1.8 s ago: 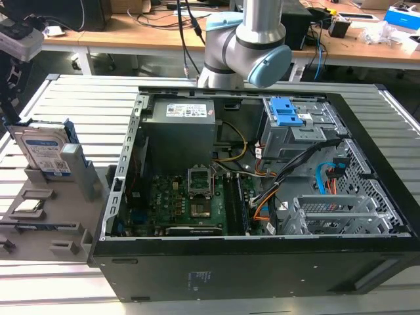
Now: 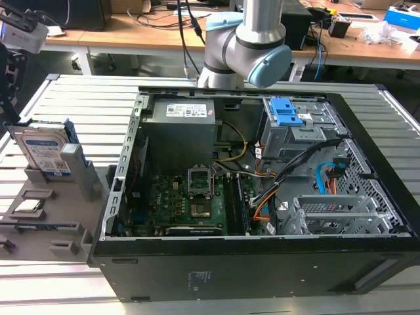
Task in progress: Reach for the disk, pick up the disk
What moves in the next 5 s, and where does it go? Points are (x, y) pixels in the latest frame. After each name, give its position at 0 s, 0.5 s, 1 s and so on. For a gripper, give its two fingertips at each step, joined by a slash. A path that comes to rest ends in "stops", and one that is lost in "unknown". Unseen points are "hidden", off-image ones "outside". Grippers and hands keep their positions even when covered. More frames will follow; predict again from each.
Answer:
gripper: (10, 118)/(10, 118) (10, 118)/(10, 119) (10, 118)/(10, 119) (10, 119)/(10, 119) (10, 119)/(10, 119) (10, 119)/(9, 119) (9, 119)/(9, 119) (9, 119)/(9, 119) (12, 117)/(7, 122) (15, 111)/(3, 126) (16, 108)/(0, 128)

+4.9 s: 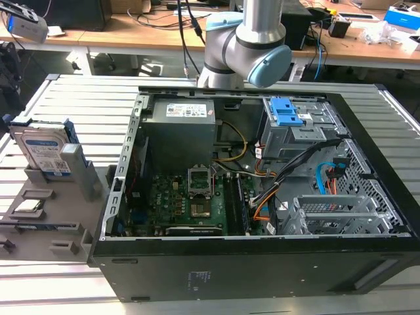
gripper: (16, 108)/(0, 128) (19, 105)/(3, 123) (26, 97)/(11, 114) (28, 103)/(14, 121) (27, 106)/(13, 124) (28, 108)/(14, 126) (28, 109)/(14, 127) (29, 110)/(15, 128) (29, 110)/(15, 128) stops

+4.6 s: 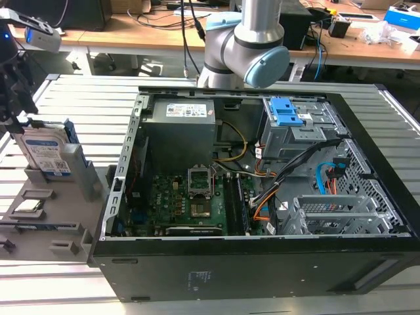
gripper: (30, 111)/(16, 129) (31, 113)/(17, 131) (31, 114)/(18, 132) (33, 117)/(19, 135) (33, 119)/(20, 137) (35, 123)/(22, 141) (37, 127)/(25, 145) (37, 128)/(25, 145) (35, 133)/(28, 142) stops

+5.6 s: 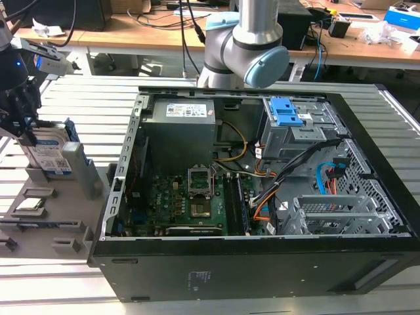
hard disk in blue caddy: (50, 150) (50, 148) (48, 145) (46, 140) (43, 135) (41, 129) (39, 124) (37, 119) (35, 114) (33, 109) (31, 104)
gripper: (35, 133)/(29, 143) (35, 131)/(28, 141) (32, 127)/(25, 136) (29, 122)/(22, 132) (26, 115)/(18, 125) (23, 110)/(15, 120) (20, 104)/(12, 114) (16, 99)/(8, 108) (12, 91)/(3, 100) (9, 85)/outside (6, 80)/outside

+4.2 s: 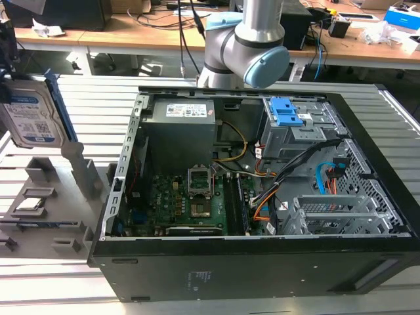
hard disk in blue caddy: (34, 112) (32, 107) (30, 102) (28, 97) (24, 89) (22, 82) (19, 72) (15, 62) (13, 54) (10, 44) (7, 35)
gripper: (11, 89)/(2, 98) (8, 84)/outside (5, 78)/outside (2, 72)/outside outside outside outside outside outside outside outside

